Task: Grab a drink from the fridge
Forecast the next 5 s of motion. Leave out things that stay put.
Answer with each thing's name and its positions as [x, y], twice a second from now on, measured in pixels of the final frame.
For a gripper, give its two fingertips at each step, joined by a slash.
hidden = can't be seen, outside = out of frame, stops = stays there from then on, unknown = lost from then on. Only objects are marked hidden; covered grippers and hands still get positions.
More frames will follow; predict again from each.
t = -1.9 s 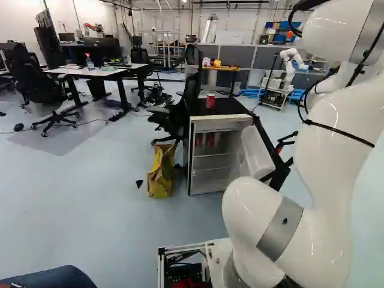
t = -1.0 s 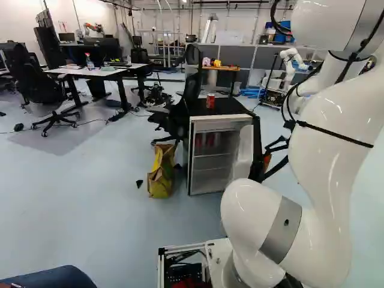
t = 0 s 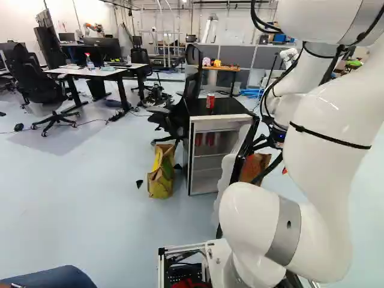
black mini fridge door: [233, 176] [229, 173] [226, 170] [224, 167] [223, 165] [222, 163] [222, 160] [221, 159] stops
robot's right gripper: [251, 162]/[281, 173] [244, 155]/[272, 163] [237, 148]/[263, 155] [230, 144]/[255, 149] [223, 140]/[247, 144] [215, 137]/[239, 140] [210, 134]/[233, 136] [207, 131]/[229, 133] stops

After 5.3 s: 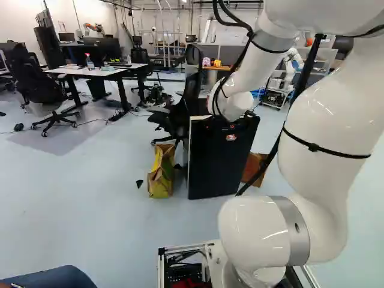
robot's right gripper: [207, 127]/[230, 128] [205, 115]/[228, 116] [206, 103]/[228, 104] [204, 97]/[226, 98] [203, 98]/[224, 99] [201, 98]/[221, 99] [200, 95]/[219, 95] [201, 97]/[220, 98] [203, 97]/[219, 98] [207, 96]/[215, 97] [208, 92]/[215, 92]

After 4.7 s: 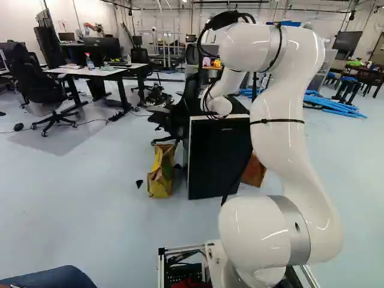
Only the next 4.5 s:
robot's right gripper: [208, 95]/[215, 95] [208, 89]/[215, 90] [208, 89]/[215, 89] [208, 90]/[215, 90] [207, 92]/[214, 92] [206, 98]/[214, 98] [205, 108]/[214, 108] [205, 118]/[215, 118] [205, 126]/[215, 126] [205, 130]/[216, 129]

